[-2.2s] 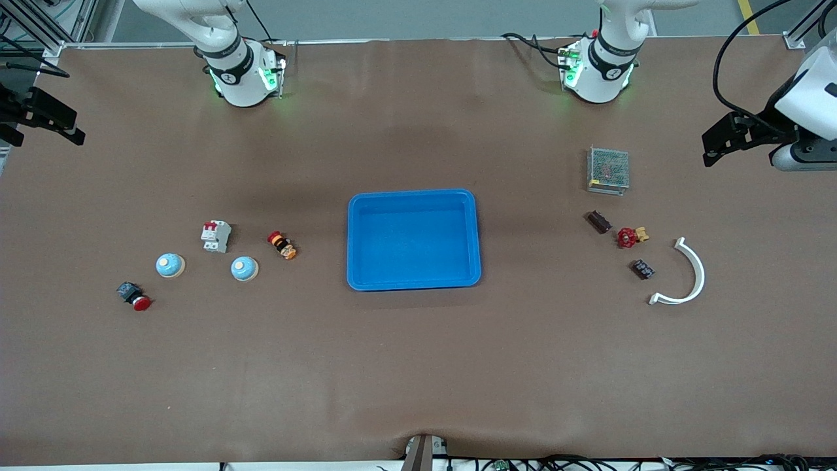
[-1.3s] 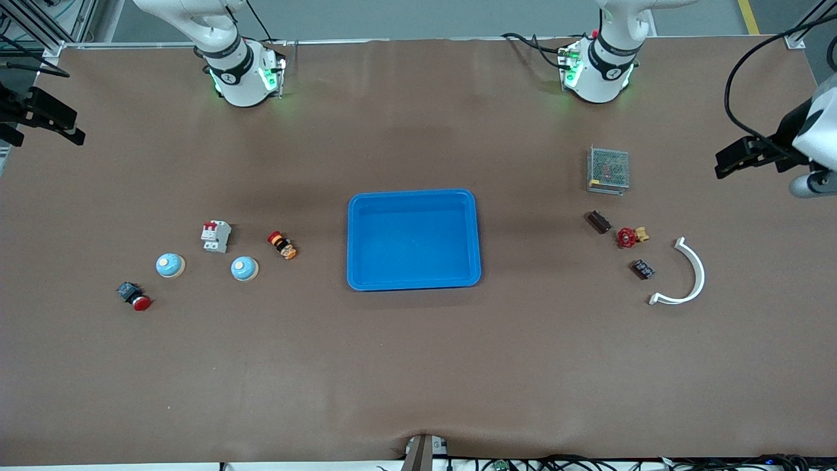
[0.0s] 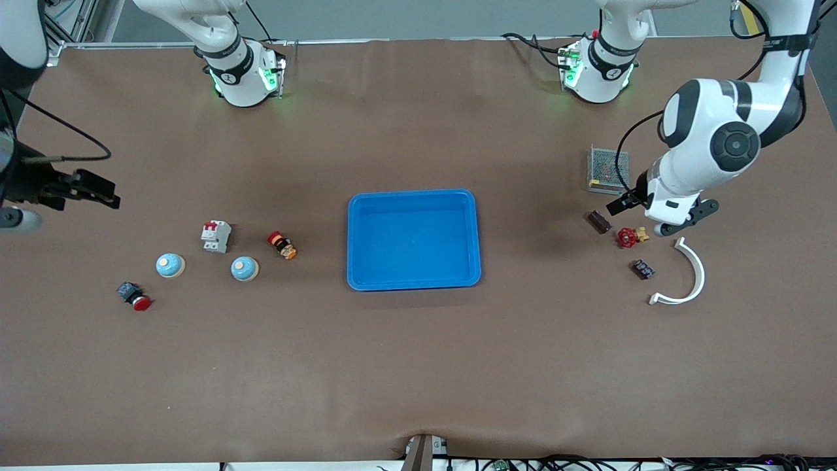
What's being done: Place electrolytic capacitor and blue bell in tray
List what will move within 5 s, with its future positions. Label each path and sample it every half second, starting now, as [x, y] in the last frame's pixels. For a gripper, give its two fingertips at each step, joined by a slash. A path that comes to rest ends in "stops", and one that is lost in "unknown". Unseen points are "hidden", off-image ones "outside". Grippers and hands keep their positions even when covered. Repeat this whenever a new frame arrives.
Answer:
dark cylindrical electrolytic capacitor: [598, 221] [598, 221] [598, 221] [598, 221] [597, 221] [573, 223] [555, 225] hidden hidden hidden hidden
robot's left gripper: [613, 209]/[645, 192] [601, 218]/[624, 201] [587, 228]/[604, 214] [588, 227]/[597, 219] [586, 230]/[595, 223] [565, 235]/[574, 227] [540, 231]/[548, 222] [506, 225]/[514, 215] [470, 229]/[478, 219] [450, 227]/[456, 216] [445, 226]/[450, 215]
robot's right gripper: [67, 206]/[118, 204] [119, 249]/[164, 246] [154, 276]/[196, 272] [176, 280]/[215, 275] [200, 287]/[236, 280] [210, 283]/[245, 276] [215, 280]/[248, 272] [222, 277]/[255, 268] [225, 275]/[257, 267] stops

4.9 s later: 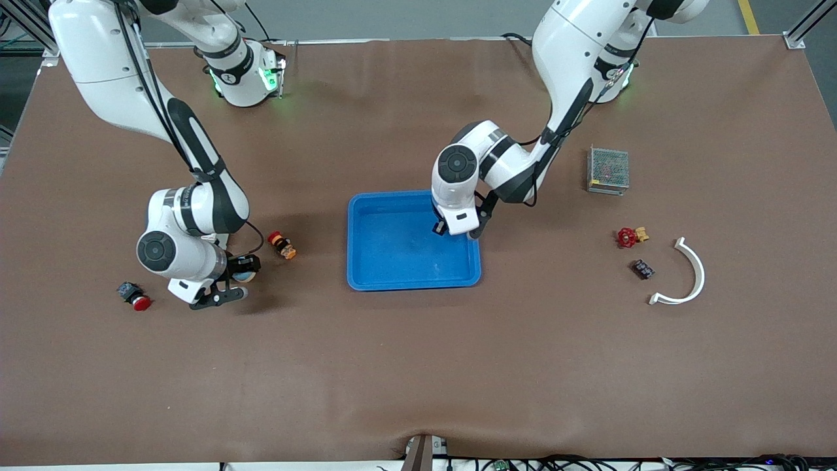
light blue bell: [245, 268] [245, 268] [238, 275] [264, 268] [300, 256] [351, 237] [383, 226] [390, 224] stops
robot's left gripper: [444, 225]/[449, 215] [442, 230]/[451, 213] [448, 241]/[464, 211] [493, 257]/[512, 226] [555, 270]/[576, 238] [607, 270]/[628, 242] [629, 272]/[648, 248] [644, 276]/[660, 255] [640, 278]/[655, 259] [639, 275]/[646, 266] [629, 281]/[636, 273]
robot's right gripper: [231, 274]/[254, 268] [232, 275]/[255, 269] [226, 280]/[250, 274] [244, 276]/[270, 273] [287, 257]/[313, 258] [340, 235]/[365, 239] [374, 223]/[398, 228] [378, 222]/[401, 227] stops

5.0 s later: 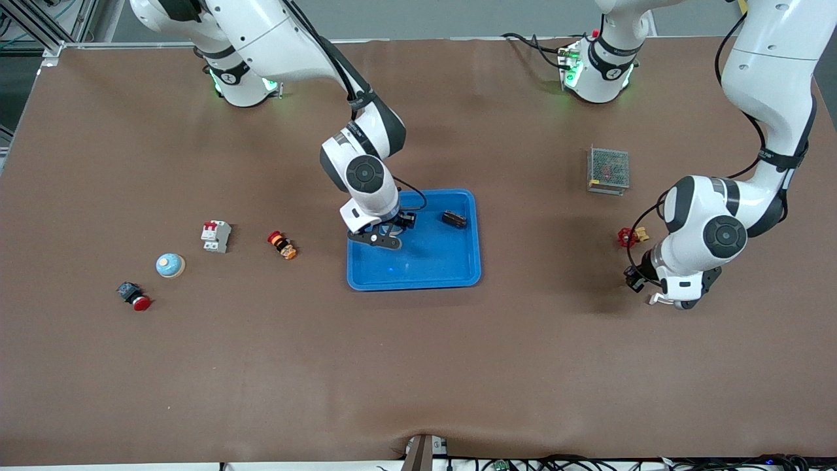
short black electrolytic capacitor: [637, 272] hidden hidden hidden hidden hidden hidden [452, 254] stops
robot's left gripper: [631, 280]/[638, 272] [598, 289]/[605, 279] [531, 278]/[537, 267] [475, 272]/[480, 261] [451, 260]/[456, 249] [448, 263]/[454, 248] [447, 286]/[459, 254] [479, 290]/[502, 259] [548, 281]/[581, 253] [610, 259]/[652, 237] [647, 228]/[698, 210]
robot's right gripper: [382, 222]/[404, 226] [379, 220]/[409, 226] [377, 216]/[410, 222] [345, 211]/[383, 216] [266, 241]/[310, 236] [174, 279]/[218, 262] [138, 316]/[179, 290] [137, 318]/[173, 293] [135, 297]/[167, 275] [136, 282]/[167, 260] [137, 280]/[167, 259]

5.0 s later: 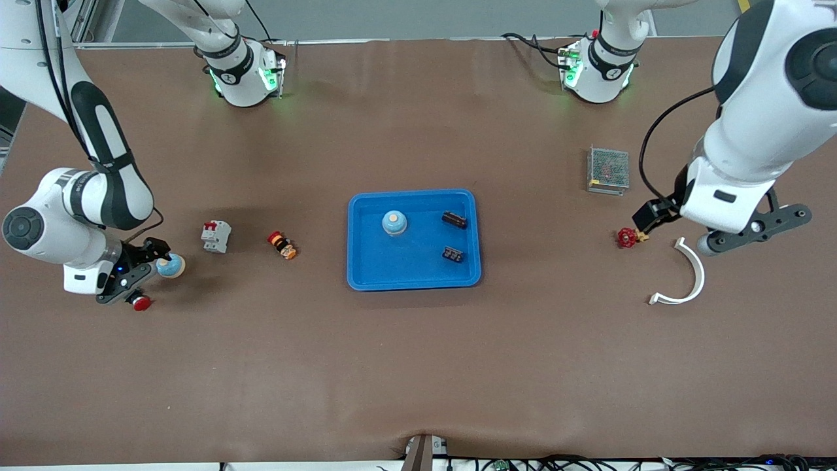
light blue bell: [170, 266] [170, 266] [170, 266] [170, 266] [170, 266] [170, 266] [170, 266] [170, 267] [173, 272] [177, 278] [215, 279]
robot's left gripper: [645, 230]/[695, 212] [680, 191]/[735, 179] [693, 165]/[748, 155] [690, 158]/[745, 149] [691, 157]/[746, 148] [690, 158]/[746, 149] [690, 158]/[746, 149] [690, 159]/[745, 149] [692, 160]/[747, 151] [694, 163]/[749, 153] [693, 167]/[747, 158]
robot's right gripper: [136, 280]/[167, 259] [141, 280]/[172, 259] [146, 279]/[175, 258] [149, 279]/[178, 258] [151, 277]/[179, 256] [151, 275]/[179, 255] [153, 275]/[181, 255] [159, 273]/[178, 259] [161, 275]/[180, 260] [152, 285]/[173, 270] [207, 283]/[232, 273]

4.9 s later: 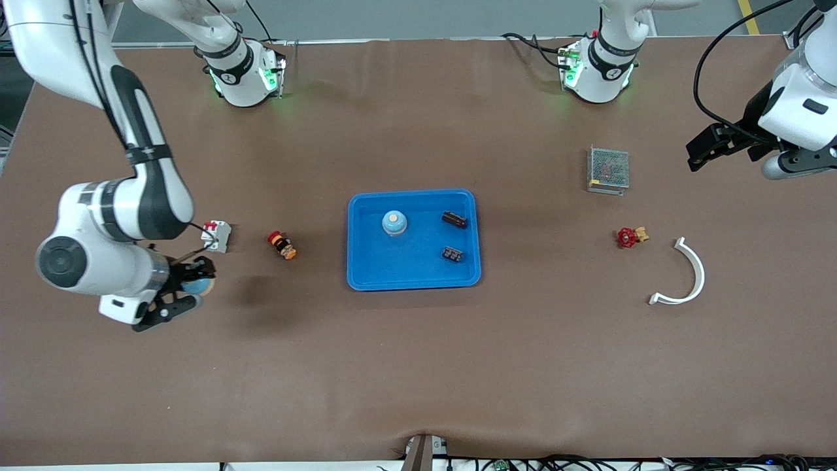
light blue bell: [197, 281] [274, 270] [342, 255] [375, 252] [380, 256] [384, 258] stops
robot's right gripper: [189, 286]/[214, 274] [264, 269]/[289, 265] [334, 249]/[360, 250] [367, 246]/[392, 248] [367, 255]/[391, 256] [377, 254]/[400, 255] [378, 255]/[401, 256] [373, 254]/[406, 257] [358, 226]/[395, 229] [335, 181]/[377, 182] [274, 145]/[319, 141]

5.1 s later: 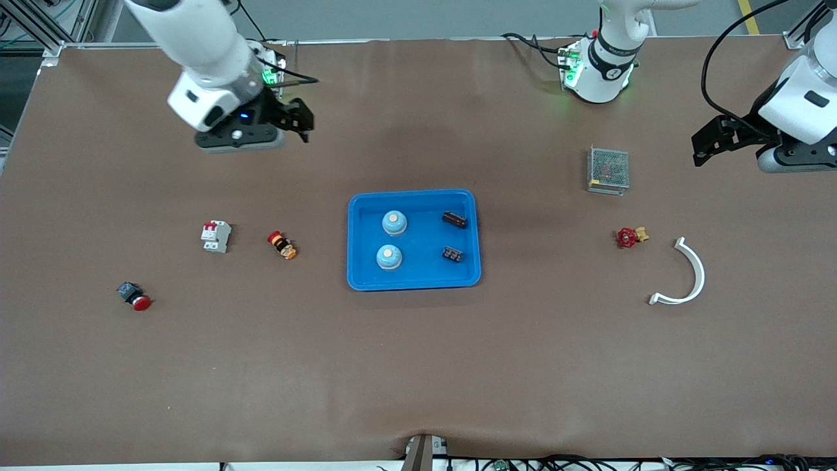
robot's left gripper: [698, 162]/[755, 160] [701, 162]/[759, 159] [699, 164]/[757, 162] [704, 164]/[763, 161] [707, 164]/[765, 161] [716, 163]/[775, 159] [715, 161]/[775, 158] [710, 155]/[769, 152] stops
robot's right gripper: [258, 143]/[303, 138] [160, 163]/[207, 157] [104, 175]/[151, 174] [88, 186]/[135, 187] stops

